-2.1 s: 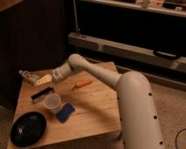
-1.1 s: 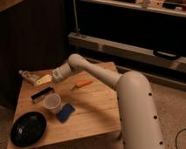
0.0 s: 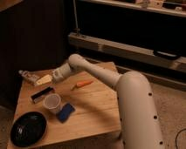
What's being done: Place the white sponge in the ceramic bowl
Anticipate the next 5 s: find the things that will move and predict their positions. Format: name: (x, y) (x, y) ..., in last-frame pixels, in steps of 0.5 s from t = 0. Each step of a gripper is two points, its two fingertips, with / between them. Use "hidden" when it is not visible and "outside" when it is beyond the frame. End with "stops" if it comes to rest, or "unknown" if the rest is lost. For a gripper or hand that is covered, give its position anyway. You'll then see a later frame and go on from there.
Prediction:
robot's right gripper: (49, 87)/(36, 88) (57, 83)/(45, 88) (59, 82)/(47, 89) (63, 76)/(49, 83) (78, 74)/(65, 81) (74, 72)/(68, 84) (67, 74)/(73, 85) (66, 75)/(74, 87) (63, 77)/(75, 92) stops

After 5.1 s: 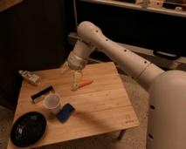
robot's right gripper: (63, 77)/(75, 92) (63, 77)/(75, 92) (63, 77)/(75, 92) (67, 75)/(75, 97) (70, 72)/(77, 94) (75, 77)/(84, 96) (79, 80)/(89, 100) (76, 81)/(85, 99) (76, 81)/(85, 99) (76, 81)/(85, 99) (82, 79)/(88, 99)

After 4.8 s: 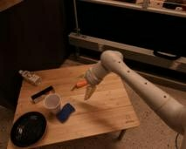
robot's right gripper: (79, 81)/(87, 100) (83, 78)/(88, 99) (83, 78)/(88, 99) (85, 80)/(84, 100) (88, 82)/(81, 100) (94, 86)/(81, 97) (102, 93)/(85, 95) (104, 89)/(86, 87) (109, 92)/(93, 79) (109, 92)/(94, 78) (104, 97)/(91, 82)

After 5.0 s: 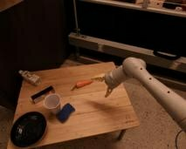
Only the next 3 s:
robot's right gripper: (104, 97)/(91, 82) (93, 110)/(77, 98) (80, 109)/(62, 98) (80, 109)/(65, 98) (79, 111)/(64, 99) (79, 111)/(64, 99) (82, 114)/(74, 96)

